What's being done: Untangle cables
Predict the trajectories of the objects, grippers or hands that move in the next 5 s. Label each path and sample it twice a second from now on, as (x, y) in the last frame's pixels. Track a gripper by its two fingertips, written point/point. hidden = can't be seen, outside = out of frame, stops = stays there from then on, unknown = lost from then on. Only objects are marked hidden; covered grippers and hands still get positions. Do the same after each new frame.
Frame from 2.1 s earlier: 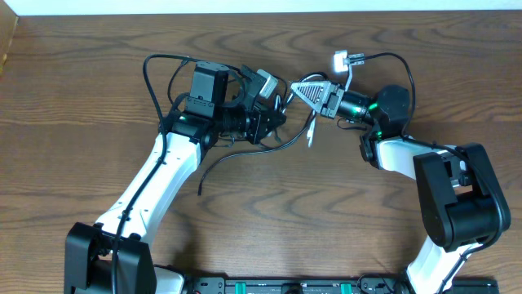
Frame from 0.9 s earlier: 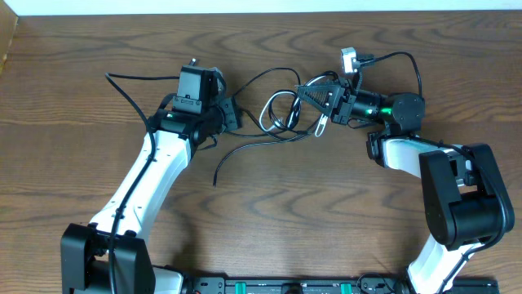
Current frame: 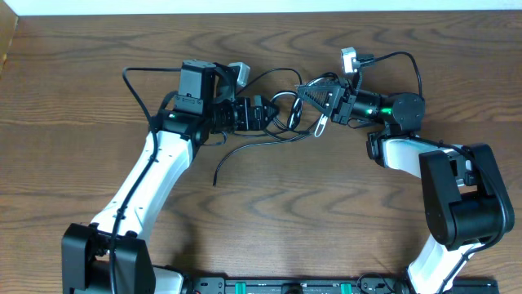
black cable: (264, 121) (264, 121) (264, 121) (254, 122) (243, 122) (230, 129) (210, 136) (165, 152) (184, 140) (188, 134) (194, 135)
white cable: (294, 105) (294, 105) (294, 105) (284, 108) (274, 111) (251, 98) (215, 90) (152, 108) (194, 101) (212, 101) (220, 109)
left gripper: (278, 108)/(276, 114) (283, 111)/(281, 117) (271, 108)/(269, 114) (248, 112)/(248, 121) (225, 117)/(228, 128) (201, 102)/(206, 112) (149, 66)/(156, 71) (92, 69)/(99, 71) (146, 46)/(153, 48) (176, 42)/(183, 47) (185, 45)/(192, 51)
right gripper: (297, 87)/(296, 90) (297, 87)/(296, 90) (297, 87)/(296, 90) (301, 90)/(300, 93) (306, 93)/(303, 97) (308, 90)/(304, 99) (308, 89)/(304, 99) (308, 89)/(303, 99) (295, 93)/(291, 115) (254, 105)/(251, 143) (256, 103)/(254, 138)

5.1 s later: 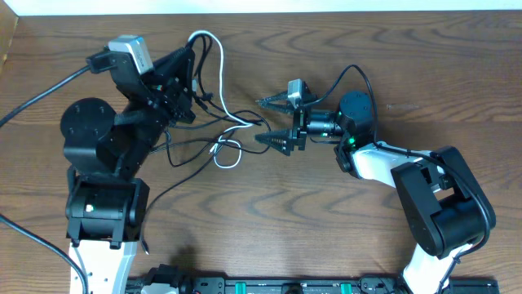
black cable: (196, 136) (207, 151) (214, 176) (214, 184) (214, 192) stops
white cable: (222, 111) (229, 134) (233, 162) (242, 177) (251, 192) (253, 194) (250, 191) (244, 186) stops
left gripper: (187, 46)/(193, 51) (196, 82)/(201, 93) (197, 117)/(201, 137) (222, 155)/(218, 173) (248, 194)/(235, 208) (254, 198)/(241, 213) (265, 183)/(251, 203) (255, 150)/(249, 173) (239, 135)/(236, 152) (237, 138)/(227, 150) (232, 139)/(224, 147)
right gripper: (256, 102)/(254, 137) (264, 103)/(261, 127) (276, 100)/(272, 118) (279, 102)/(272, 119) (282, 104)/(272, 120) stops

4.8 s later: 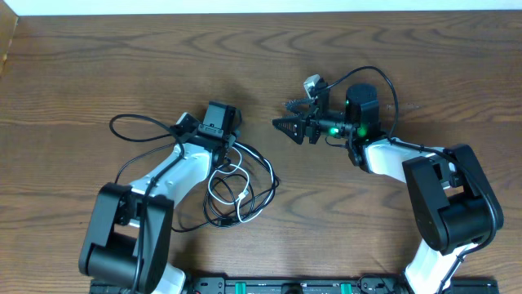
black cable: (214, 191) (214, 191) (215, 190) (204, 170) (214, 154) (220, 136) (228, 120) (259, 102) (264, 96) (245, 113) (229, 116)
white cable: (241, 183) (241, 183) (241, 183) (220, 162) (227, 156) (238, 138) (244, 116) (274, 94) (277, 85) (256, 108) (232, 113)
left gripper: (233, 139)/(223, 149) (231, 140)/(226, 145) (231, 140)/(226, 145) (206, 97)/(211, 104) (213, 69)/(218, 73) (213, 51)/(218, 54) (199, 40)/(205, 41) (171, 73)/(176, 76) (201, 85)/(210, 95) (220, 73)/(227, 78) (180, 58)/(188, 61)
right gripper: (285, 105)/(272, 123) (285, 105)/(272, 123) (285, 105)/(272, 123) (282, 91)/(271, 112) (260, 92)/(253, 120) (262, 95)/(253, 116) (267, 94)/(259, 106) (293, 67)/(289, 72) (286, 42)/(284, 46) (246, 59)/(244, 63) (221, 87)/(220, 91)

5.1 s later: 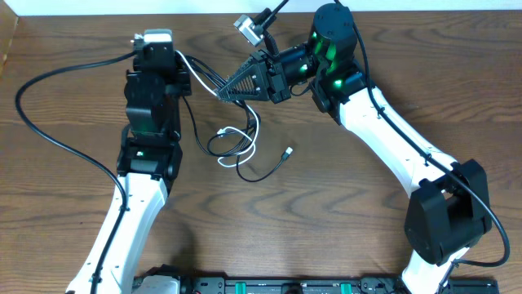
black cable: (227, 116) (207, 110) (193, 104) (199, 106) (160, 124) (185, 126) (194, 129) (199, 132) (216, 127) (235, 120) (272, 118)
white cable: (228, 113) (211, 114) (178, 115) (176, 121) (144, 126) (159, 103) (167, 101) (176, 105) (188, 115) (198, 119) (226, 111)
left gripper: (173, 56)/(181, 59) (134, 63)/(141, 66) (114, 69)/(121, 72) (112, 71)/(118, 75) (99, 78)/(105, 82) (128, 67)/(133, 71) (144, 57)/(149, 62) (150, 61)/(155, 66) (144, 77)/(150, 82) (140, 85)/(148, 91) (123, 93)/(136, 106)
right gripper: (219, 91)/(217, 96) (238, 76)/(237, 80) (280, 51)/(280, 55) (331, 32)/(330, 36) (405, 19)/(404, 23) (350, 52)/(350, 57) (270, 120)/(276, 125) (251, 138)/(258, 144) (315, 108)/(321, 114) (380, 91)/(383, 97) (426, 96)/(427, 104)

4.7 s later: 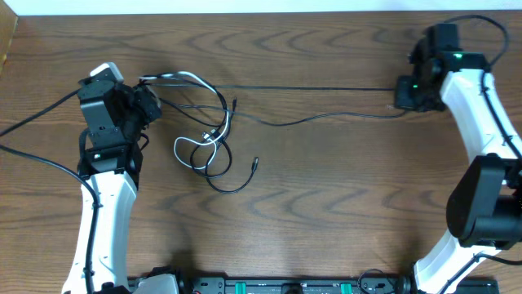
black cable: (238, 119) (302, 118) (302, 118) (302, 118) (302, 118) (300, 118) stops
white cable: (199, 119) (250, 105) (250, 107) (250, 107) (250, 107) (248, 108) (247, 109) (247, 109) (247, 109) (257, 107) (275, 104)
left gripper: (144, 84)/(153, 93) (104, 101)/(121, 117) (126, 98)/(147, 122) (130, 101)/(151, 125) stops
right gripper: (396, 91)/(398, 98) (453, 100)/(452, 109) (370, 96)/(370, 104) (284, 109)/(290, 119) (245, 131)/(263, 148) (248, 129)/(266, 145) (250, 123)/(265, 136) (251, 112)/(262, 123) (252, 101)/(258, 109) (258, 77)/(263, 82) (268, 42)/(272, 47)

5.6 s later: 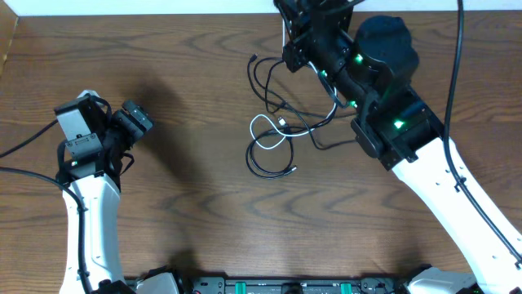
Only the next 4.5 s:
left gripper: (130, 101)/(151, 125) (130, 101)/(151, 125) (130, 101)/(151, 125) (181, 103)/(189, 121) (228, 98)/(227, 115) (265, 91)/(261, 111) (274, 108)/(268, 121) (286, 122)/(279, 130) (274, 116)/(266, 127) (251, 103)/(246, 113)
right gripper: (279, 1)/(284, 4) outside outside outside (250, 23)/(249, 28) (233, 33)/(232, 38) (252, 27)/(251, 32) (259, 31)/(258, 36) (258, 35)/(257, 40) (266, 30)/(265, 36)

